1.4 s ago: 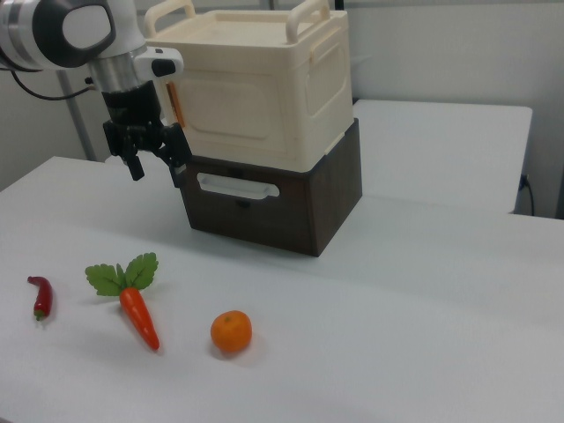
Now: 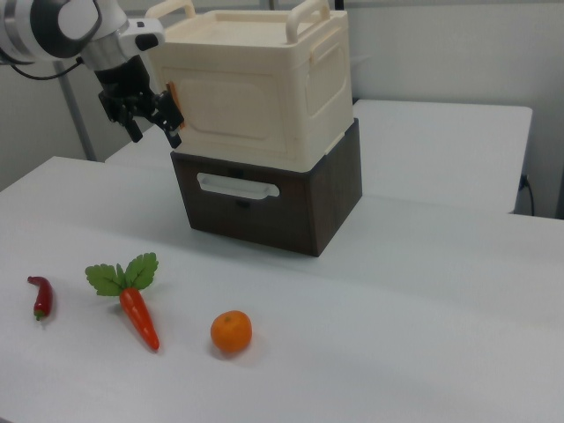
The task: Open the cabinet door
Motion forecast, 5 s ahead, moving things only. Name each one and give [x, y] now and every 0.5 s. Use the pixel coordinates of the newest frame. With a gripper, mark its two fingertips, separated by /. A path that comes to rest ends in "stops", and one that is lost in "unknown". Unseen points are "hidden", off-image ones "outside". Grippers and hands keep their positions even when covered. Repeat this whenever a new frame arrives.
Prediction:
cream cabinet door with orange handle: [226, 111] [226, 111] [226, 111] [226, 111] [226, 111] [226, 111] [225, 111] [222, 113] [218, 115] [215, 117] [213, 119]
gripper: [176, 146]/[141, 141] [197, 121]/[163, 118] [190, 107]/[157, 106] [190, 113]/[167, 113] [186, 105]/[170, 104] [184, 105]/[170, 105] [179, 106]/[173, 105] [175, 109]/[170, 109] [169, 126]/[153, 124] [158, 107]/[129, 102] [151, 67]/[120, 62]

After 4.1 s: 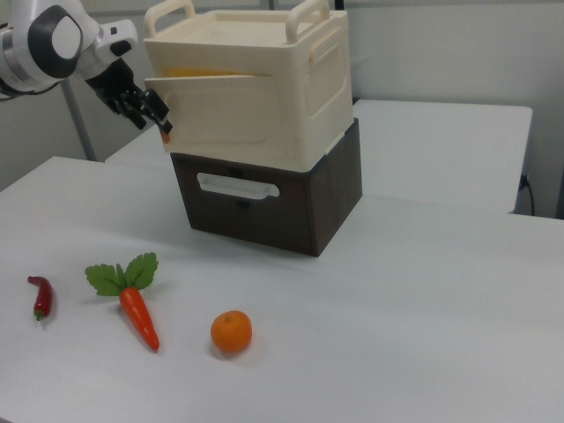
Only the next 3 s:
cream cabinet door with orange handle: [217, 115] [215, 117] [213, 120] [211, 125] [222, 134] [254, 144] [273, 150]
gripper: [169, 130]/[146, 127] [153, 89]/[123, 85] [155, 65]/[123, 60] [167, 83]/[136, 78] [176, 96]/[141, 101] [171, 123]/[134, 126] [172, 169]/[135, 166]

